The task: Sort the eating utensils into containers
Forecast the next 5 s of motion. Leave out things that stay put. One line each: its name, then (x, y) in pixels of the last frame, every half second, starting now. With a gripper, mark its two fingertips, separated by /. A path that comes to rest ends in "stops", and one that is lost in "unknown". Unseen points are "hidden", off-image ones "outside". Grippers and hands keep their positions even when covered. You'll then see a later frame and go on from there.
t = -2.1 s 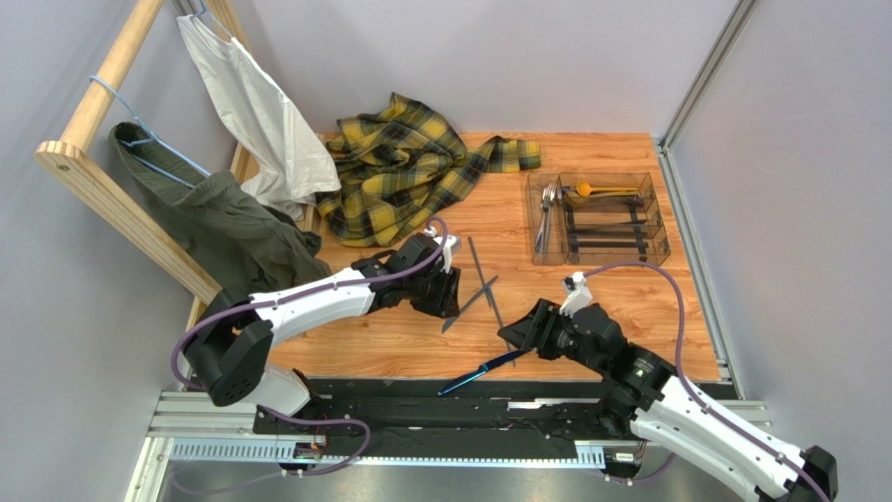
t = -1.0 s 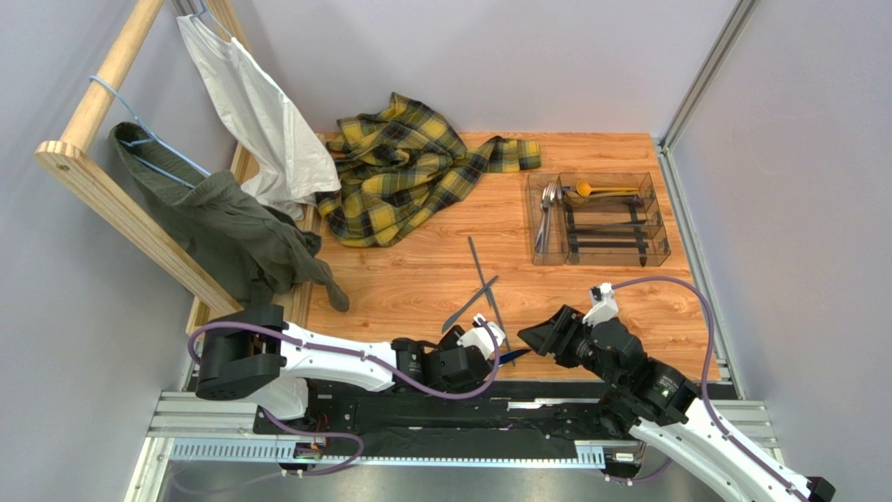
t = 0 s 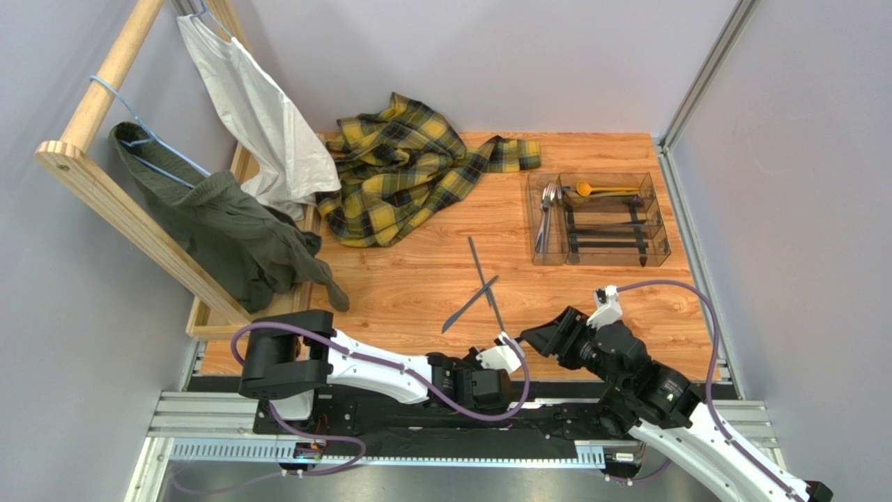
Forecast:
shiny blue metal knife: (484, 368) (484, 367) (486, 365) (490, 363) (492, 358) (493, 359) (493, 358) (493, 358) (491, 351) (480, 312) (497, 246)
robot's left gripper: (469, 373)/(470, 375) (469, 369)/(469, 369) (472, 373)/(472, 373) (483, 370)/(483, 370) (477, 373)/(477, 373) (474, 367)/(474, 367) (452, 347)/(475, 371) (436, 326)/(461, 344) (423, 323)/(445, 335) (415, 315)/(436, 328) (404, 314)/(425, 327)
robot's right gripper: (524, 335)/(541, 342) (520, 342)/(538, 350) (505, 332)/(516, 342) (503, 338)/(514, 347) (507, 339)/(507, 339) (508, 341)/(508, 341) (509, 339)/(509, 339) (510, 341)/(510, 341) (506, 332)/(506, 332) (490, 290)/(490, 290) (505, 225)/(505, 225)

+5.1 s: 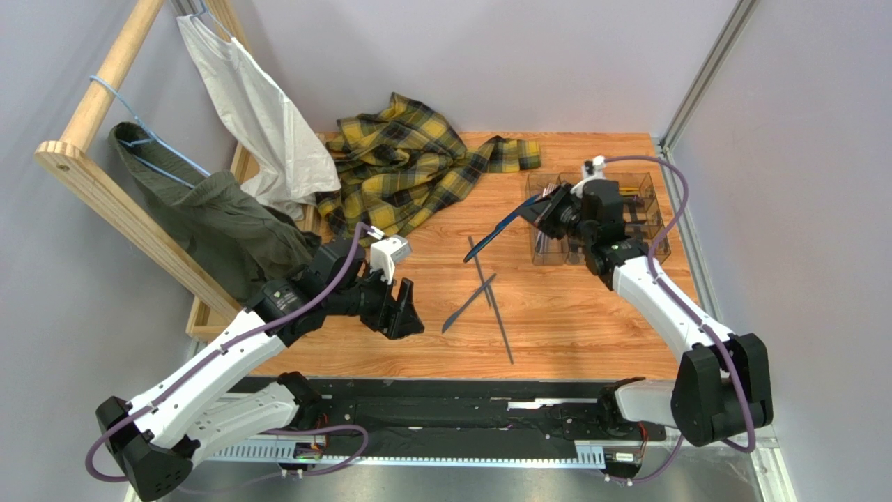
shiny blue metal knife: (502, 227) (578, 204) (620, 206) (620, 202) (613, 203) (610, 215) stops
robot's left gripper: (403, 314)/(423, 327) (400, 314)/(421, 328) (399, 313)/(419, 327) (399, 313)/(419, 327) (399, 313)/(419, 327) (399, 313)/(419, 327) (398, 312)/(419, 327) (398, 311)/(419, 325) (397, 311)/(419, 324) (403, 312)/(426, 323) (427, 294)/(456, 306)
robot's right gripper: (520, 209)/(520, 209) (605, 192)/(605, 192) (642, 196)/(642, 196) (643, 189)/(643, 189) (631, 192)/(631, 192) (627, 197)/(629, 201) (627, 188)/(634, 206) (598, 205)/(608, 223) (583, 249)/(599, 264) (575, 284)/(593, 299) (567, 293)/(584, 308)

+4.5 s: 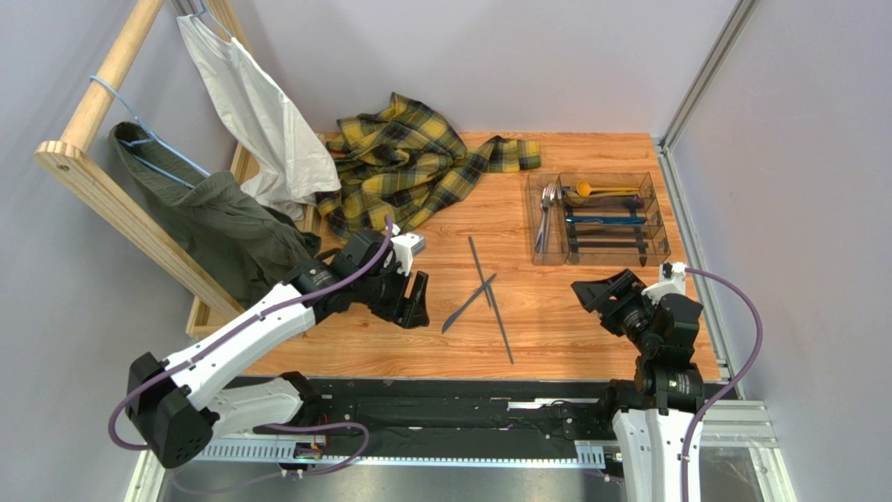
grey-blue plastic knife: (468, 304) (468, 304) (468, 304) (467, 302) (463, 302) (459, 307) (474, 316) (496, 324) (516, 326) (518, 319) (521, 321)
robot's left gripper: (405, 311)/(428, 322) (429, 293)/(458, 306) (452, 295)/(469, 306) (461, 297)/(469, 303) (470, 298)/(470, 298) (459, 304)/(459, 304) (480, 320)/(480, 320) (506, 320)/(506, 320) (526, 322)/(526, 322) stops
robot's right gripper: (574, 284)/(592, 299) (567, 293)/(584, 308) (563, 297)/(580, 312) (560, 301)/(577, 316) (559, 303)/(575, 319) (557, 302)/(572, 318) (554, 297)/(566, 313) (552, 300)/(561, 315) stops

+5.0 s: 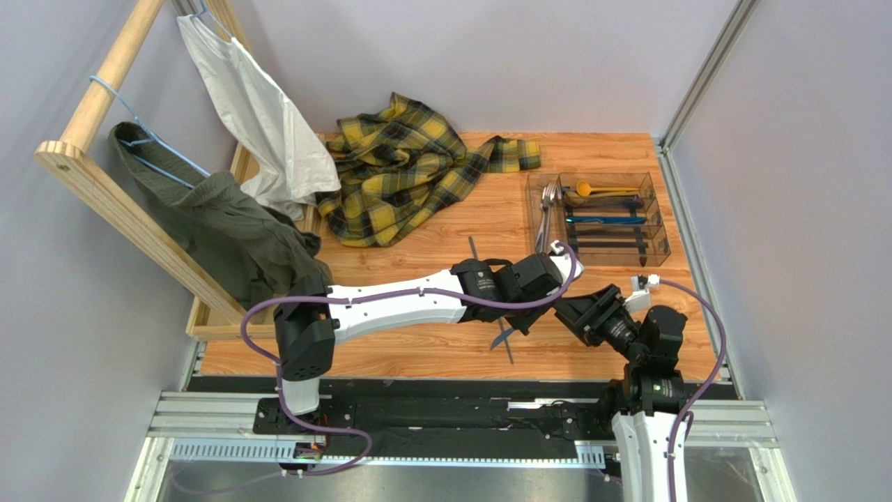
grey-blue plastic knife: (521, 322) (526, 328) (530, 331) (536, 325) (543, 319) (548, 305) (564, 265) (594, 223) (613, 201) (610, 203) (604, 213)
robot's left gripper: (532, 318)/(532, 318) (538, 329)/(538, 329) (509, 309)/(531, 336) (476, 311)/(505, 340) (468, 329)/(499, 356) (463, 326)/(495, 350) (469, 297)/(500, 318) (469, 298)/(499, 320) (460, 303)/(490, 325) (450, 304)/(480, 326) (442, 303)/(472, 326)
robot's right gripper: (550, 301)/(556, 311) (551, 305)/(551, 305) (551, 308)/(551, 308) (557, 290)/(557, 290) (560, 294)/(560, 294) (565, 289)/(565, 289) (584, 235)/(584, 235) (627, 205)/(627, 205) (655, 182)/(655, 182) (641, 197)/(641, 197) (630, 201)/(630, 201)

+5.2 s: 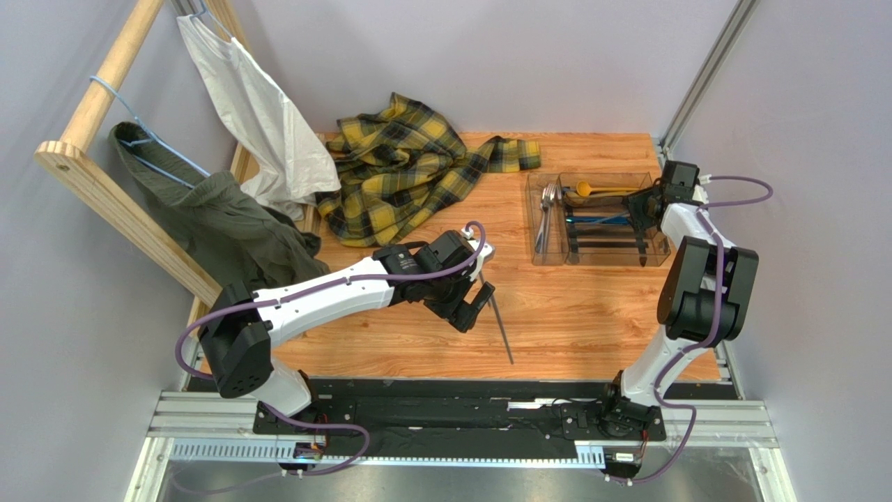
grey chopstick: (500, 325) (500, 325) (500, 325) (500, 325) (500, 325) (500, 325) (502, 325) (495, 326) (484, 334) (498, 316) (516, 315)
robot's left gripper: (442, 303)/(472, 326) (435, 297)/(467, 318) (439, 299)/(473, 315) (455, 303)/(489, 315) (478, 305)/(507, 313) (491, 315)/(507, 319) (498, 316)/(505, 318) (500, 321)/(500, 321) (489, 328)/(489, 328) (502, 308)/(502, 308) (521, 309)/(521, 309)
robot's right gripper: (627, 203)/(631, 215) (636, 188)/(644, 214) (628, 173)/(636, 200) (598, 215)/(611, 238) (585, 261)/(598, 282) (580, 263)/(594, 285) (579, 265)/(595, 287) (578, 267)/(594, 289) (572, 269)/(589, 290) (564, 270)/(580, 291) (558, 278)/(572, 297)

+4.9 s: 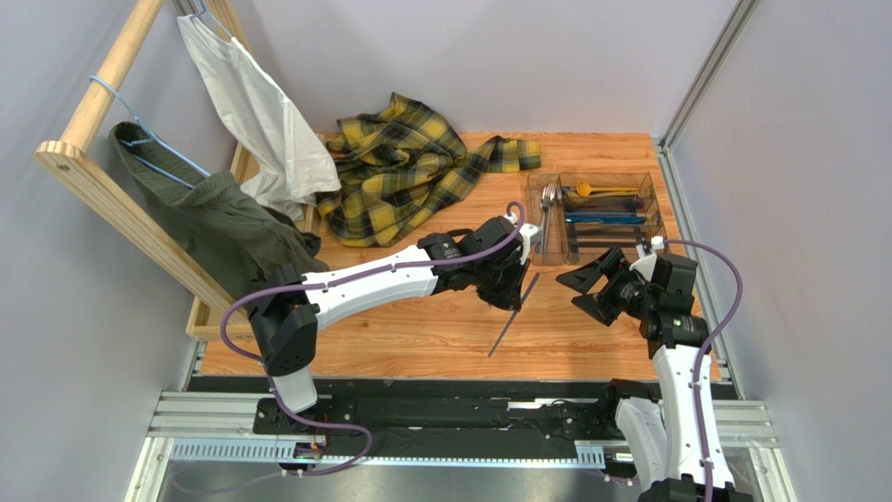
grey chopstick: (514, 314) (528, 321) (530, 319) (531, 322) (530, 324) (531, 326) (536, 319) (549, 286) (569, 256) (600, 238) (615, 227)
robot's left gripper: (519, 309)/(519, 309) (535, 313)/(535, 313) (535, 314)/(535, 314) (538, 318)/(538, 318) (531, 313)/(540, 320) (500, 298)/(532, 318) (449, 278)/(482, 293) (421, 272)/(455, 287) (417, 273)/(451, 290) (405, 267)/(439, 286) (393, 272)/(428, 291)
robot's right gripper: (559, 277)/(573, 297) (551, 282)/(562, 299) (549, 289)/(556, 301) (547, 292)/(549, 296) (548, 295)/(548, 295) (548, 298)/(548, 298) (554, 290)/(554, 290) (568, 259)/(568, 259) (597, 226)/(597, 226) (642, 216)/(642, 216) (650, 210)/(650, 210)

